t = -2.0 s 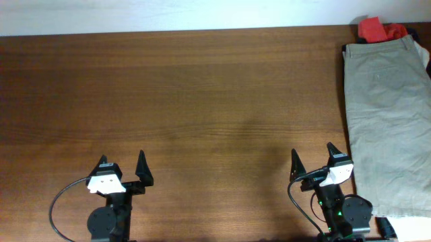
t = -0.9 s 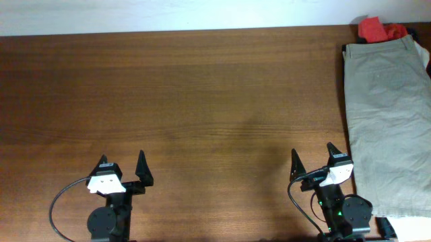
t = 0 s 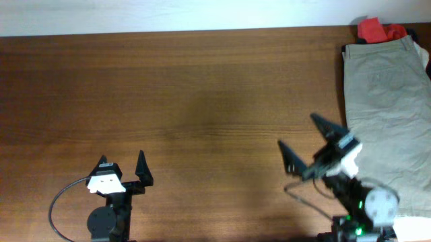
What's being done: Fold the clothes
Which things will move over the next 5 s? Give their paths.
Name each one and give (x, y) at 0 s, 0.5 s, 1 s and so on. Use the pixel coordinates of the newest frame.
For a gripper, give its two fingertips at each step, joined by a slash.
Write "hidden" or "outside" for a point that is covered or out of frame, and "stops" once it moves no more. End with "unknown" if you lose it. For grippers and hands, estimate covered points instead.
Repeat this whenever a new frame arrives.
khaki shorts: (392, 126) (392, 126) (392, 126) (392, 126) (392, 126) (394, 126) (255, 112) (227, 124) (227, 124) (227, 123) (230, 119)
robot's right gripper: (281, 135)/(313, 111) (342, 40)/(386, 33) (337, 66)/(368, 57) (341, 78)/(365, 74) (356, 78)/(356, 78) (361, 70)/(361, 70) (194, 63)/(196, 62) (263, 86)/(297, 85) (304, 108)/(320, 115) (310, 114)/(311, 115) (316, 84)/(332, 89)

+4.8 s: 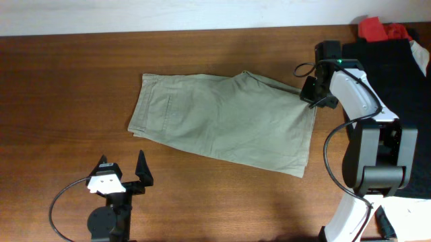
khaki shorts: (229, 120) (231, 117) (233, 116) (233, 116) (227, 117) (211, 119) (195, 121) (189, 122) (191, 122) (180, 121) (180, 120)
robot's left gripper: (106, 156)/(141, 151) (106, 156)/(141, 151) (115, 134)/(153, 140) (123, 111)/(152, 107) (140, 132)/(158, 127) (124, 136)/(124, 136) (106, 145)/(106, 145) (71, 129)/(98, 113) (101, 125)/(113, 118) (80, 119)/(80, 119) (156, 78)/(156, 78)
robot's right gripper: (315, 101)/(315, 101) (324, 56)/(354, 69) (355, 65)/(384, 82) stops

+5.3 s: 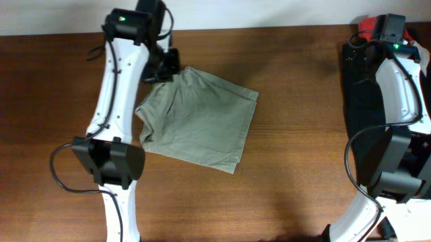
khaki shorts: (197, 119) (140, 109) (171, 116) (174, 119) (177, 121) (180, 124) (143, 114) (106, 105) (75, 99) (51, 101) (55, 71)
robot's left gripper: (173, 79)/(173, 79) (82, 75)/(82, 75) (170, 85)/(170, 85) (173, 101)/(193, 97) (189, 130)/(191, 130) (209, 143)/(212, 143) (116, 128)/(144, 116) (150, 129)/(150, 129) (28, 144)/(28, 144) (31, 142)/(31, 142) (58, 98)/(58, 98)

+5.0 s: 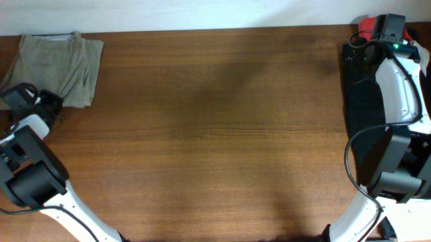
robot's left gripper: (57, 100)/(57, 100) (46, 102)/(60, 81) (40, 105)/(56, 74) (58, 111)/(91, 94) (53, 113)/(87, 95) (53, 113)/(87, 96) (52, 113)/(87, 95) (52, 113)/(87, 95) (90, 142)/(134, 144) (99, 153)/(132, 146) (102, 157)/(137, 151)
robot's right gripper: (355, 65)/(385, 81) (355, 65)/(385, 81) (355, 65)/(385, 81) (349, 50)/(381, 69) (345, 95)/(388, 110) (300, 140)/(332, 137) (301, 145)/(335, 143) (299, 148)/(333, 144) stops

